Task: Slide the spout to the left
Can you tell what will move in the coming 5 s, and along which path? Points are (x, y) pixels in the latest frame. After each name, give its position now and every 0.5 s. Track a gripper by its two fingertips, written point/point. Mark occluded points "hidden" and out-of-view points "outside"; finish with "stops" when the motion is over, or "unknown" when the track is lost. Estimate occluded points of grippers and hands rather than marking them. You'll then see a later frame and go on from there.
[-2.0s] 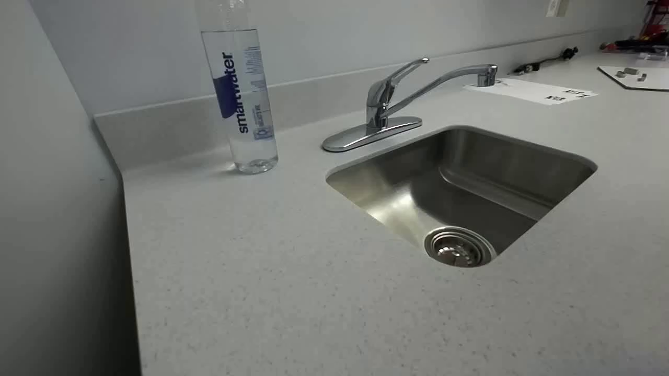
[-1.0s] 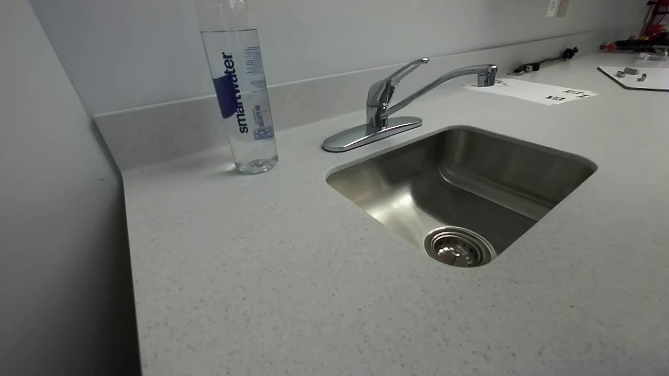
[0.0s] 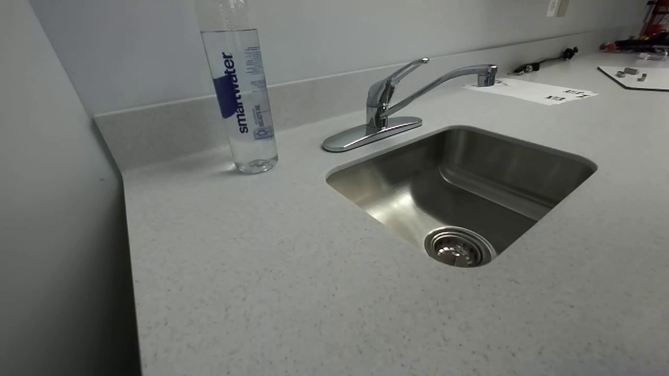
gripper: outside outside outside outside outside (614, 10)/(582, 15) (559, 42)/(529, 50) (548, 42)/(518, 51) (550, 41)/(520, 49) (551, 45)/(522, 54) (541, 85)/(516, 97)

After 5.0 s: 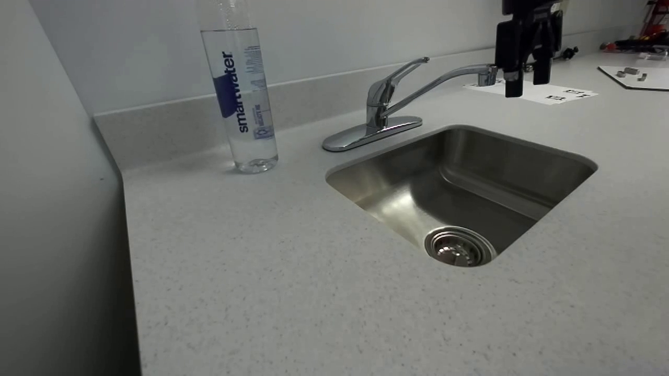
chrome faucet spout: (437, 87) (434, 88) (430, 89) (425, 90) (414, 91) stops
gripper: (541, 85)/(516, 97) (521, 82)/(496, 94) (511, 87)/(488, 97) (497, 94)/(474, 103) (463, 71)/(440, 76) (440, 71)/(416, 75) (464, 53)/(450, 53) (518, 59)/(520, 61) (520, 62)/(522, 65) (518, 65)/(520, 69) (482, 70)/(478, 75)

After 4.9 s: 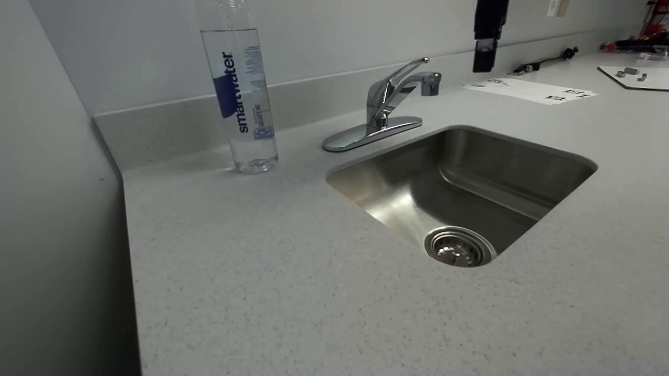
chrome faucet spout: (410, 92) (410, 92) (407, 92) (398, 94) (389, 95) stops
chrome faucet lever handle: (398, 76) (398, 76) (398, 76) (394, 76) (382, 70) (375, 67) stops
gripper: (487, 69)/(483, 74) (458, 81)/(452, 87) (442, 84)/(434, 90) (430, 84)/(420, 89) (407, 70)/(391, 73) (382, 63)/(358, 66) (383, 64)/(356, 65) (387, 66)/(360, 66) (390, 47)/(362, 42) (401, 18)/(373, 11) (432, 1)/outside

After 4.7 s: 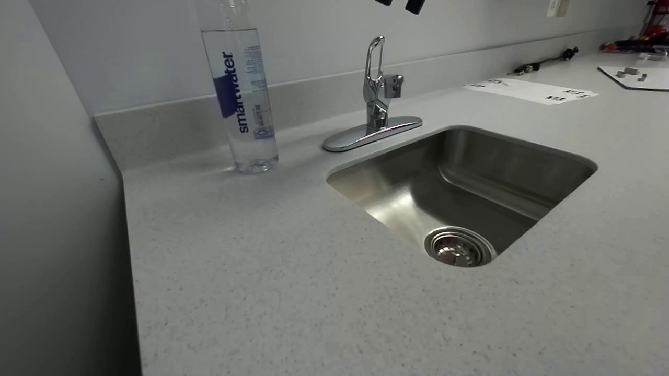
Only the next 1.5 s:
gripper: (410, 13)/(383, 5) outside outside (494, 1)/outside

